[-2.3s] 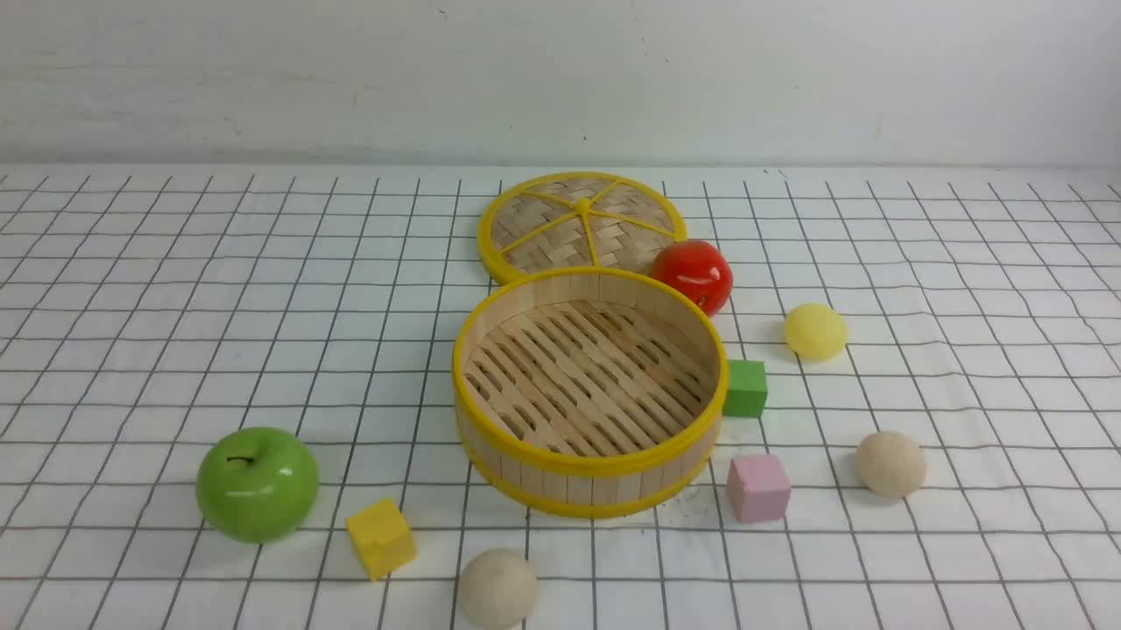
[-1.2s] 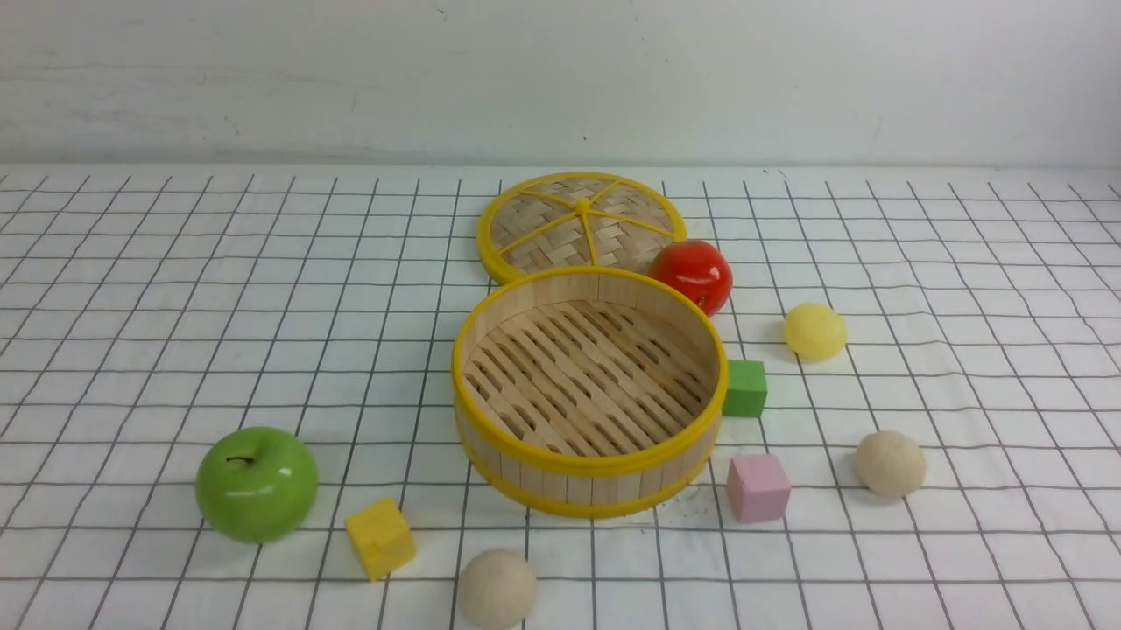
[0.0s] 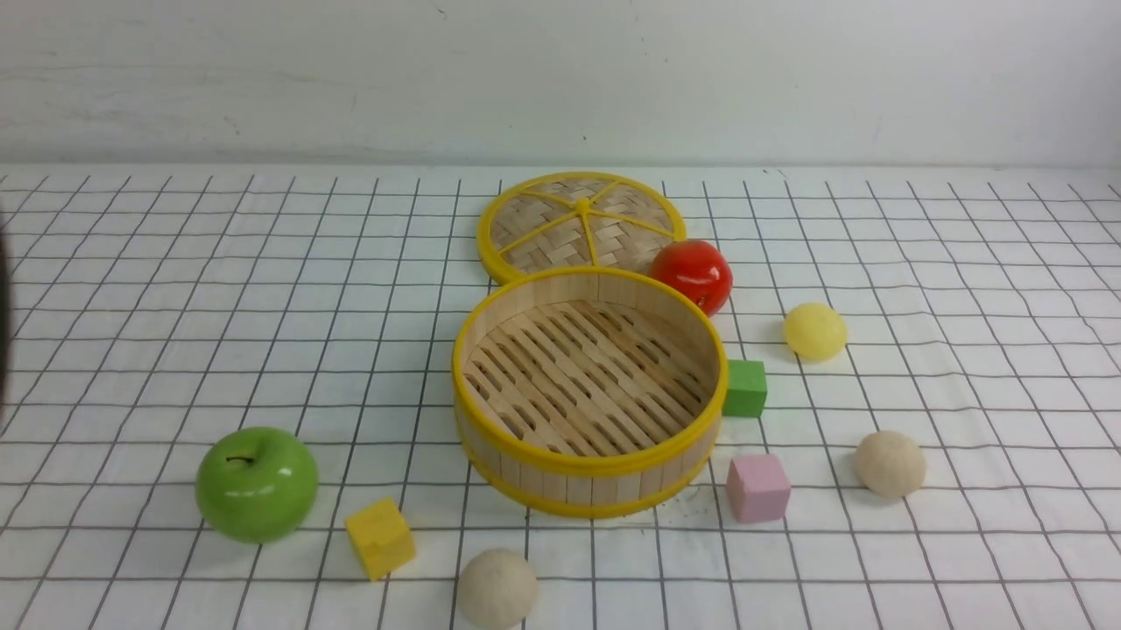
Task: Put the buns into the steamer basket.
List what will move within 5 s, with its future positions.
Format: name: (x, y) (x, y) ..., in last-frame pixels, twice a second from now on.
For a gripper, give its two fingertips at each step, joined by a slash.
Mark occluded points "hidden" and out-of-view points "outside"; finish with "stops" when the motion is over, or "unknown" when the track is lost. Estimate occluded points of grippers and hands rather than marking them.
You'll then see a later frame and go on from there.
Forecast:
white bun: (497, 588) (497, 588) (497, 588) (497, 588) (499, 590) (509, 542) (518, 446) (527, 369) (533, 399) stops
robot's left gripper: outside (246, 445)/(285, 432) (432, 484)/(473, 487) (507, 525)/(545, 534) (509, 555)/(545, 565) (525, 566)/(525, 566) (552, 381)/(552, 381) (550, 364)/(553, 364) (520, 318)/(572, 318) outside outside

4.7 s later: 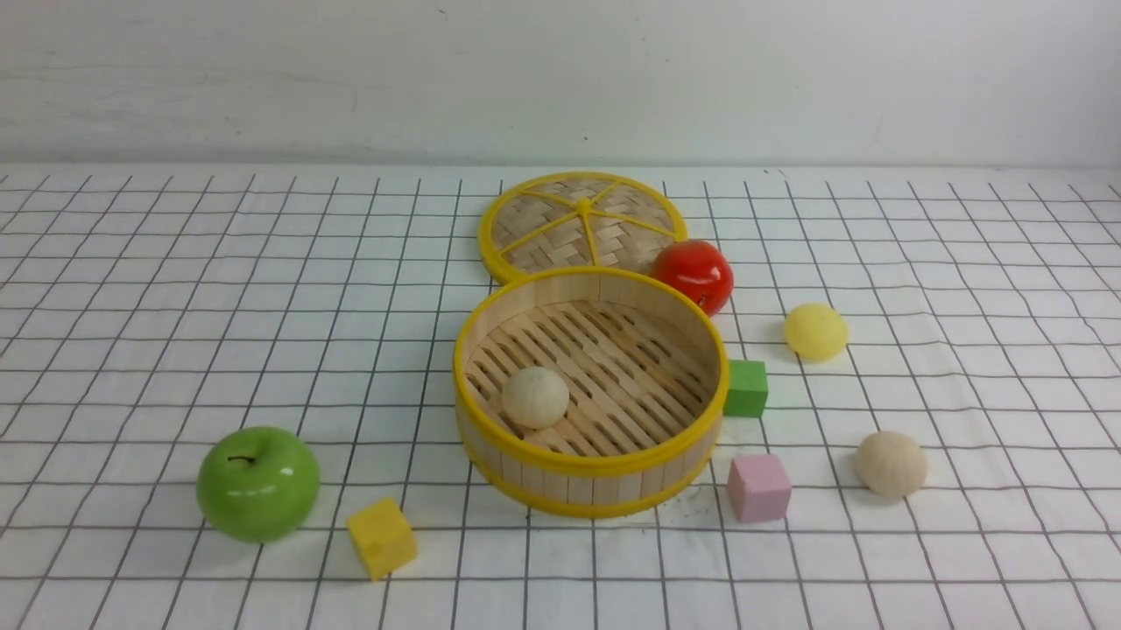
robot's right gripper: outside outside outside outside outside outside outside outside outside (894, 388)/(929, 391) (883, 439)/(916, 439)

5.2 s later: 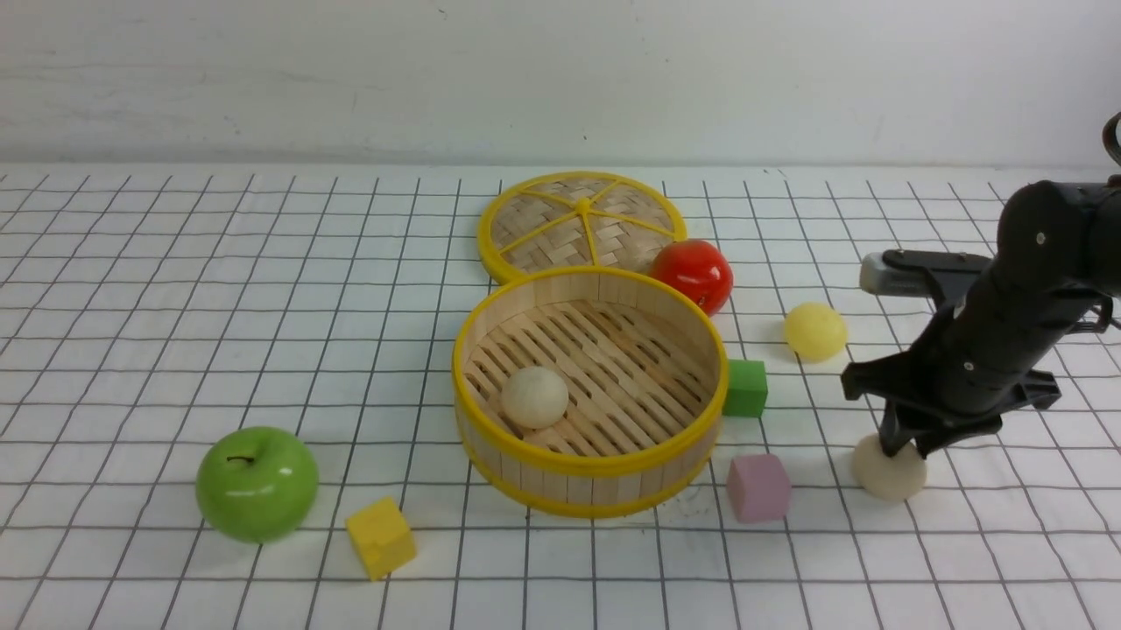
white bun: (890, 464) (874, 450) (797, 372) (635, 386) stops
yellow bun: (815, 331) (815, 331) (815, 331) (815, 331) (815, 331) (815, 331) (815, 331) (815, 331) (817, 334) (814, 304) (749, 277)
robot's right gripper: (880, 443)/(913, 444) (883, 455)/(885, 455) (791, 318)/(794, 319) (634, 370)/(645, 370) (669, 337)/(716, 330) (814, 315)/(870, 311) (791, 283)/(844, 280) (815, 305)/(852, 308) (826, 324)/(834, 325) (836, 294)/(836, 294) (735, 236)/(735, 236)

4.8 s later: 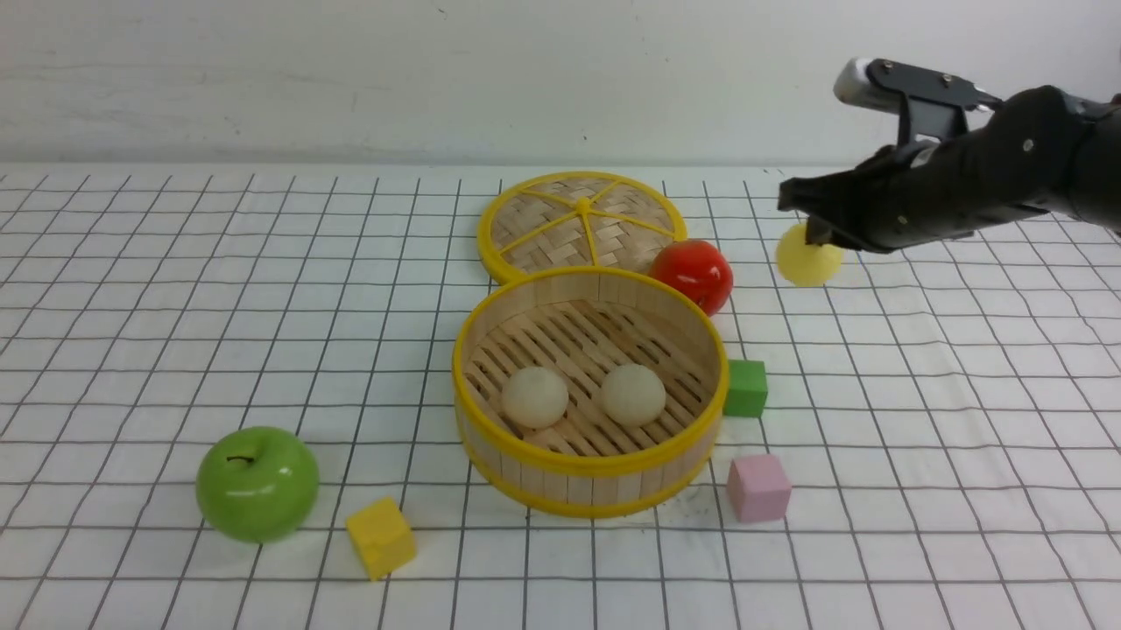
yellow bun: (807, 256) (662, 308) (657, 319) (652, 330) stops
robot's right gripper: (810, 230)/(811, 230) (667, 282)/(667, 282) (660, 312)/(665, 313) (659, 216)/(721, 212) (943, 172)/(1025, 166) outside outside outside outside stops

